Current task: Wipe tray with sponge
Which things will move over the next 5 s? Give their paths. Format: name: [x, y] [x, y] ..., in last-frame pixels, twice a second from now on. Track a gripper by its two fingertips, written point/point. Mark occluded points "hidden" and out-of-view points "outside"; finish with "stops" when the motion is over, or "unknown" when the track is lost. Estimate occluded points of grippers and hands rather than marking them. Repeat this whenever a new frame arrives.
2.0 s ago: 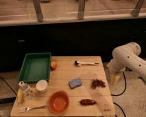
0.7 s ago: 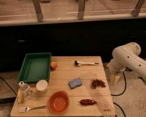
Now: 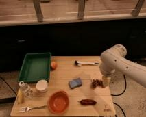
robot's right gripper: [105, 86]/[100, 69] [100, 86]/[94, 70] [92, 87]/[86, 71] [87, 87]/[81, 72] [85, 87]/[78, 73] [83, 87]/[77, 73] [82, 88]/[76, 74] [81, 88]/[75, 74] [80, 88]/[75, 75] [80, 88]/[75, 76] [79, 88]/[75, 77]

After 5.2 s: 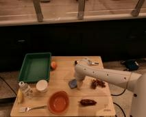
blue sponge: [75, 83] [75, 83] [75, 82] [73, 79] [69, 77] [66, 75] [62, 72] [58, 69] [54, 66] [51, 63] [50, 61]
robot's right gripper: [79, 88]/[74, 77] [78, 86]/[75, 79] [76, 81]/[75, 80] [75, 79]/[74, 77] [71, 76]/[70, 74] [66, 74]/[65, 72] [63, 71]/[62, 69] [58, 68]/[57, 67] [55, 65]/[54, 64] [52, 63]/[51, 62] [51, 62]/[50, 61]

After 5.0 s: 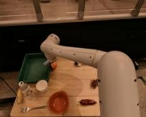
blue sponge: [50, 61] [48, 61] [46, 61] [45, 60] [44, 60] [42, 61] [41, 61] [38, 61] [36, 62] [35, 62] [34, 63]
robot's right gripper: [51, 62]/[50, 61] [49, 61]/[48, 60] [48, 61]/[47, 60] [47, 61]/[46, 60] [46, 61]/[45, 60] [44, 61]/[43, 60] [42, 61]/[41, 60] [40, 62]/[39, 61] [39, 62]/[38, 61] [37, 62]/[36, 61] [36, 62]/[35, 62]

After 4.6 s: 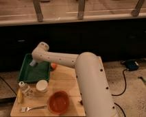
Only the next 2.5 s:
blue sponge: [35, 62] [34, 63] [33, 68] [35, 71] [38, 72] [41, 69]
robot's right gripper: [37, 62]/[36, 61] [35, 63]/[34, 62] [34, 66]/[33, 66] [36, 71]/[35, 70] [39, 72]/[38, 72] [45, 67]/[44, 66]

